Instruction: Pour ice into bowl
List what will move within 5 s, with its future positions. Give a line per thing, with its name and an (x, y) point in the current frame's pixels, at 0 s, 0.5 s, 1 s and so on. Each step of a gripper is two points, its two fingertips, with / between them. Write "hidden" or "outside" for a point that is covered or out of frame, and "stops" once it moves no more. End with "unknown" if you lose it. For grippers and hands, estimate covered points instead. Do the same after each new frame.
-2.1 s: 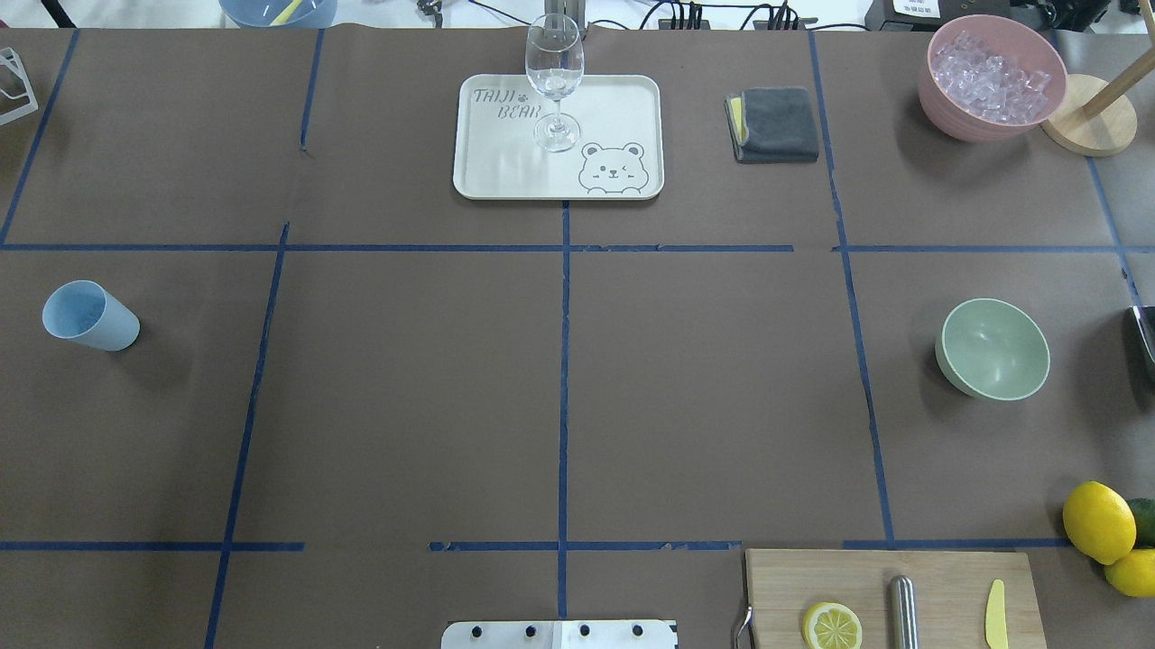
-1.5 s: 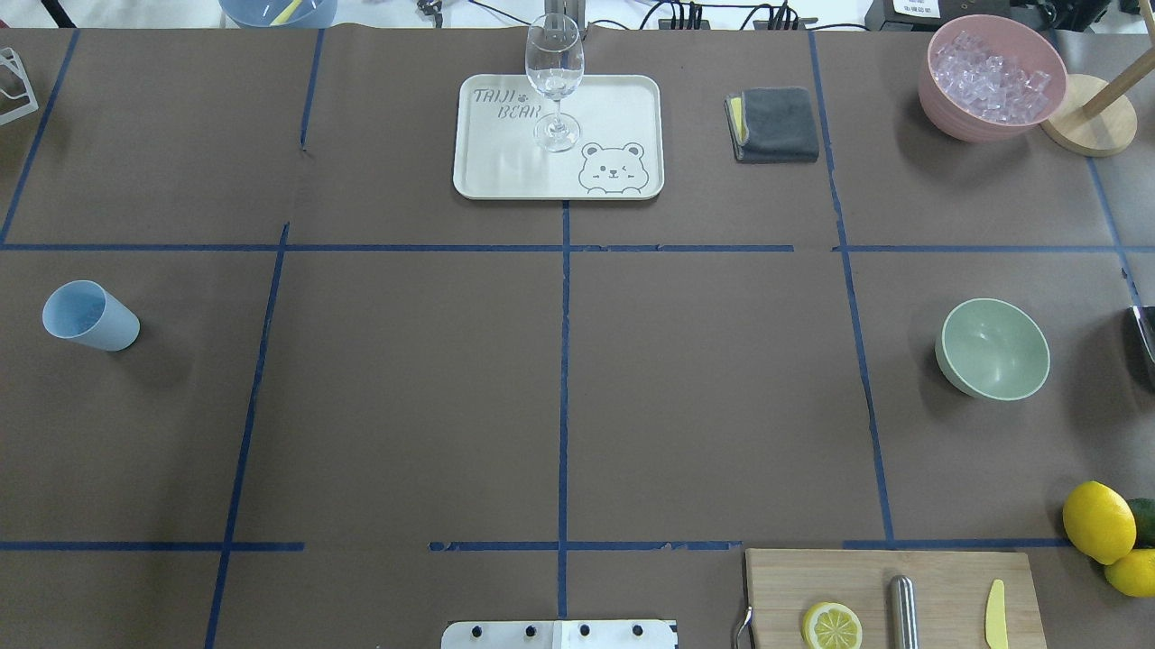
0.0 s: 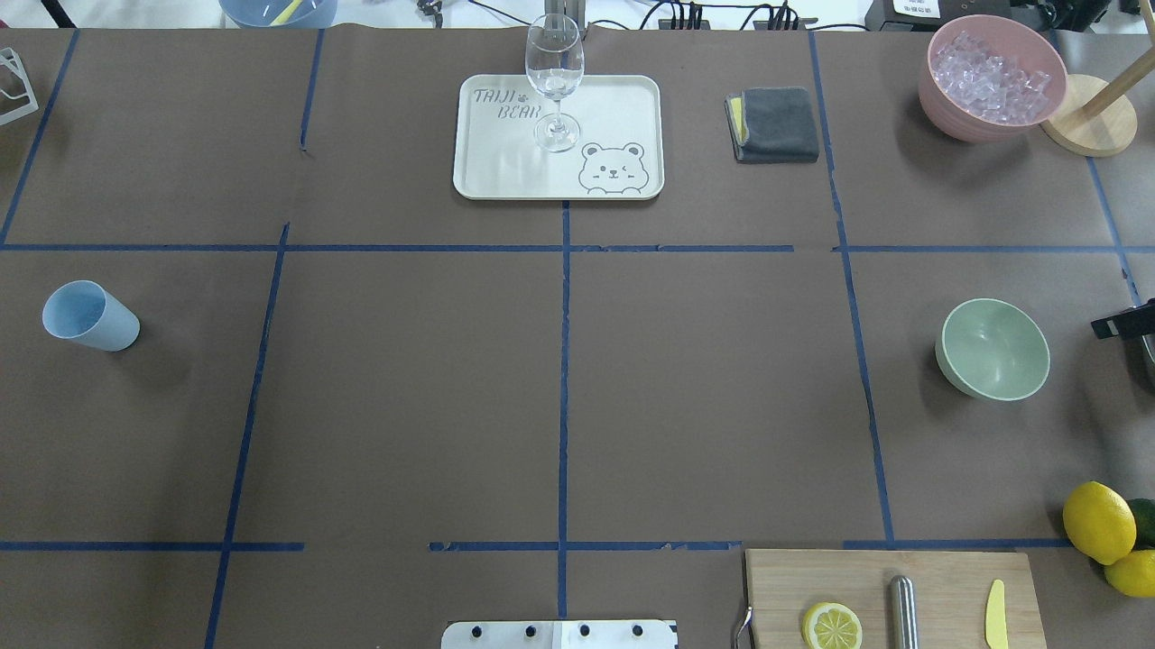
green bowl: (993, 350) (993, 350) (993, 350) (947, 343) (871, 330) (727, 316) (543, 335) (416, 341) (391, 348) stops
robot's right gripper: (1097, 330)/(1151, 308) (1026, 356)/(1079, 337) (998, 340)/(1027, 329) (999, 326)/(1001, 325) (931, 317)/(933, 316) (762, 313)/(765, 312) (583, 333)/(586, 333) (456, 337)/(460, 336) (443, 351)/(446, 351) (417, 338)/(446, 339) (435, 270)/(509, 272)

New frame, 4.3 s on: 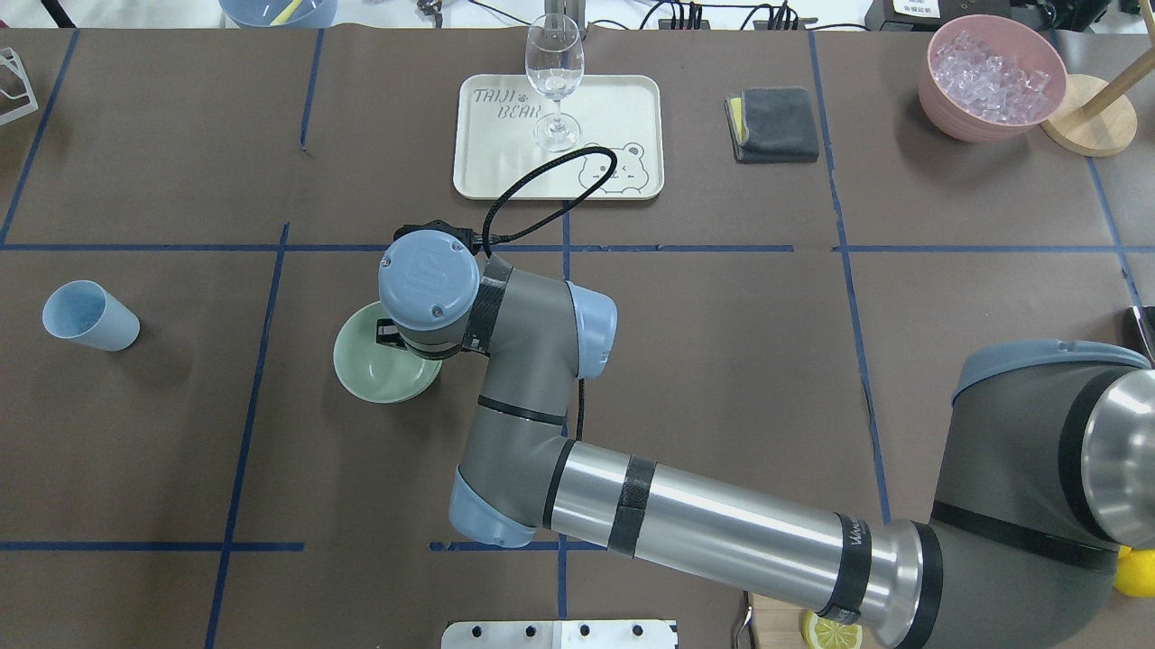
robot's left gripper: outside outside outside outside outside outside outside/(18, 298) (16, 346)/(81, 351) (42, 348)/(107, 350) (70, 337)/(134, 344) (86, 330)/(146, 338)
robot's right gripper: (433, 347)/(442, 348) (409, 308)/(459, 311) (537, 234)/(613, 231) (782, 190)/(847, 169) (1049, 180)/(1107, 152) outside outside outside outside outside outside

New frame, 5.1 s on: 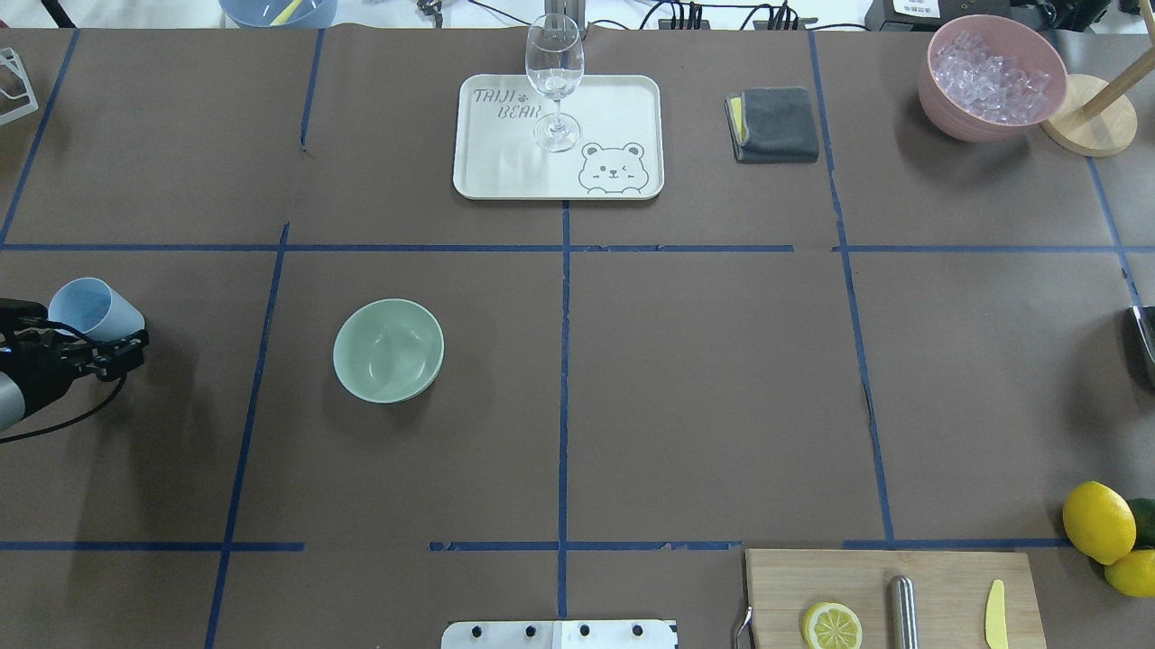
light blue cup: (96, 314) (94, 309) (96, 304) (103, 291) (128, 232) (154, 197) (237, 214) (289, 234) (317, 250) (326, 258) (327, 263)
small batch of clear ice cubes: hidden hidden hidden hidden (144, 213) (159, 200) (236, 215) hidden hidden hidden hidden
robot's left gripper: (85, 328)/(144, 336) (71, 316)/(131, 322) (84, 310)/(136, 316) (92, 292)/(139, 304) (105, 217)/(154, 249) (138, 175)/(187, 213) (226, 195)/(268, 234) (276, 220)/(310, 259) (299, 228)/(321, 266) (310, 227)/(315, 262) (318, 237)/(312, 267)

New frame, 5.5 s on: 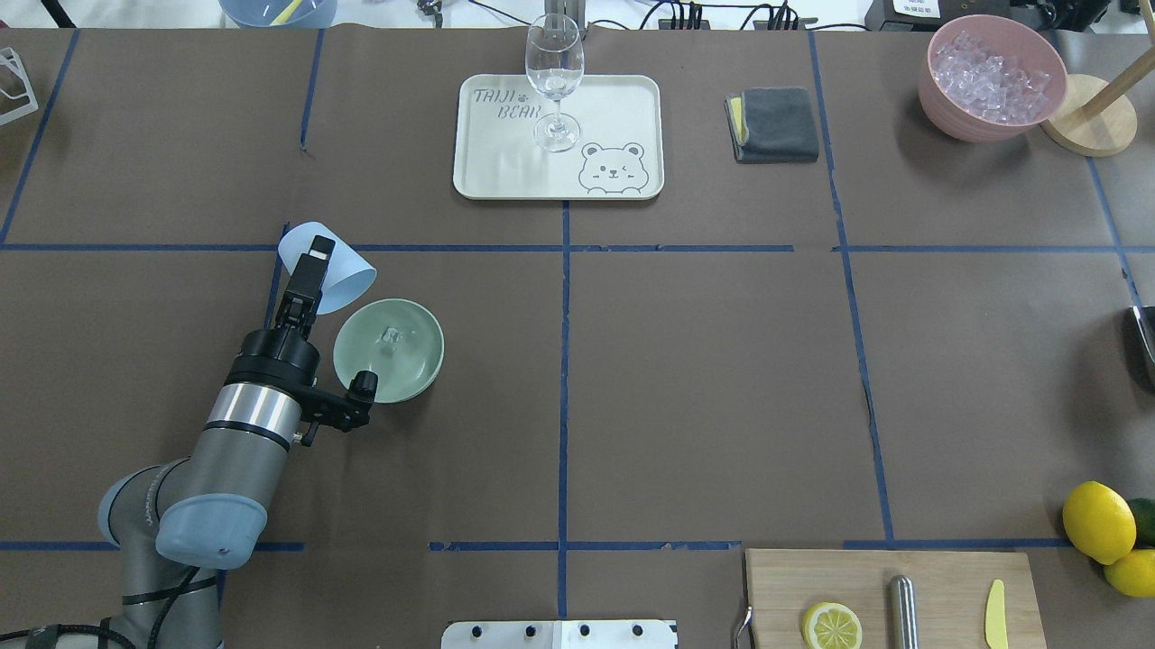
light blue cup: (328, 269) (327, 269) (325, 267) (323, 265) (326, 265) (331, 267) (338, 272) (327, 270) (300, 261) (265, 266) (172, 275)
small batch of clear ice cubes: (388, 337) (391, 342) (392, 354) stops
robot's left gripper: (324, 243)/(315, 272) (326, 244)/(313, 272) (327, 244)/(305, 267) (327, 245)/(305, 268) (327, 242)/(307, 266) (317, 235)/(313, 264) (321, 244)/(347, 281) (316, 246)/(368, 276) (281, 239)/(340, 258) (277, 261)/(327, 282) (158, 266)/(205, 280)

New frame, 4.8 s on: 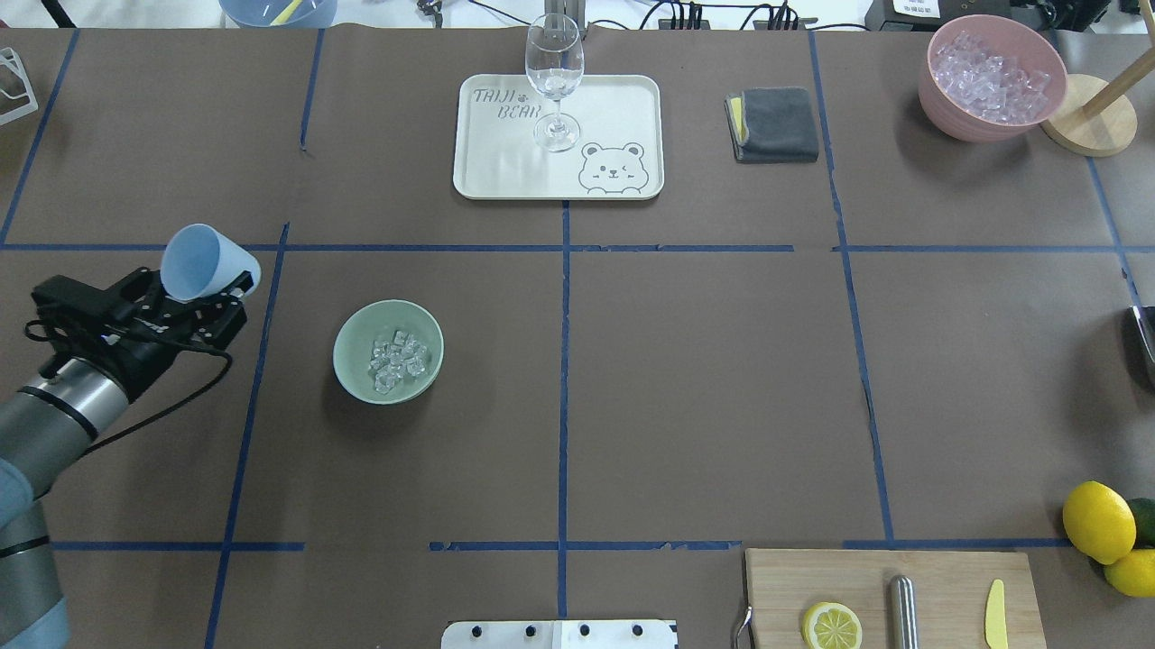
light blue cup: (209, 265) (103, 293) (75, 311) (76, 315) (78, 321) stops
robot's left gripper: (206, 260)/(253, 278) (90, 292)/(139, 304) (65, 315)/(114, 323) (67, 318)/(115, 325) (68, 322)/(116, 328) (55, 322)/(121, 331) (46, 310)/(111, 324) outside/(51, 266) outside outside outside
robot's right gripper: outside outside outside outside outside outside outside outside outside outside (1024, 224)/(1086, 202)

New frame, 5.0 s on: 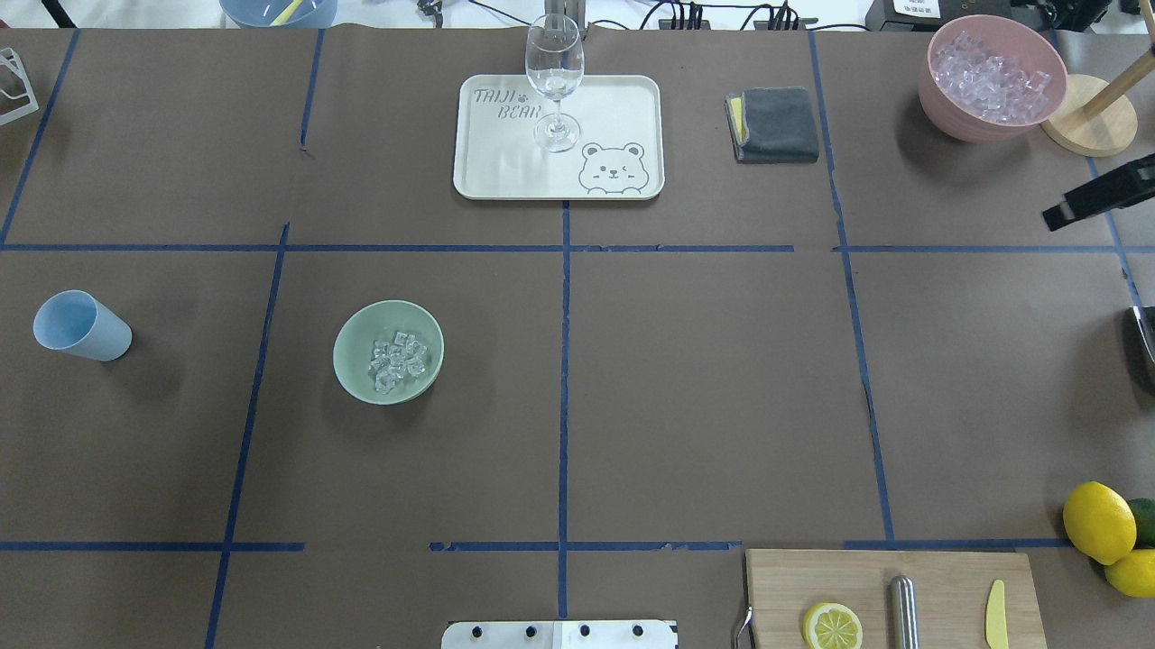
small batch of clear ice cubes: (397, 359) (397, 359) (397, 359) (397, 359) (397, 359) (397, 359) (397, 359) (397, 359) (398, 359) (398, 365) (395, 382)
robot's right gripper: (1043, 224)/(1106, 203) (787, 243)/(853, 222) (579, 282)/(656, 269) (434, 303)/(504, 301) (411, 332)/(482, 329) (424, 350)/(474, 347) (427, 355)/(471, 352) (431, 361)/(454, 359) (435, 366)/(451, 365) (436, 369)/(451, 368) (429, 364)/(433, 364)

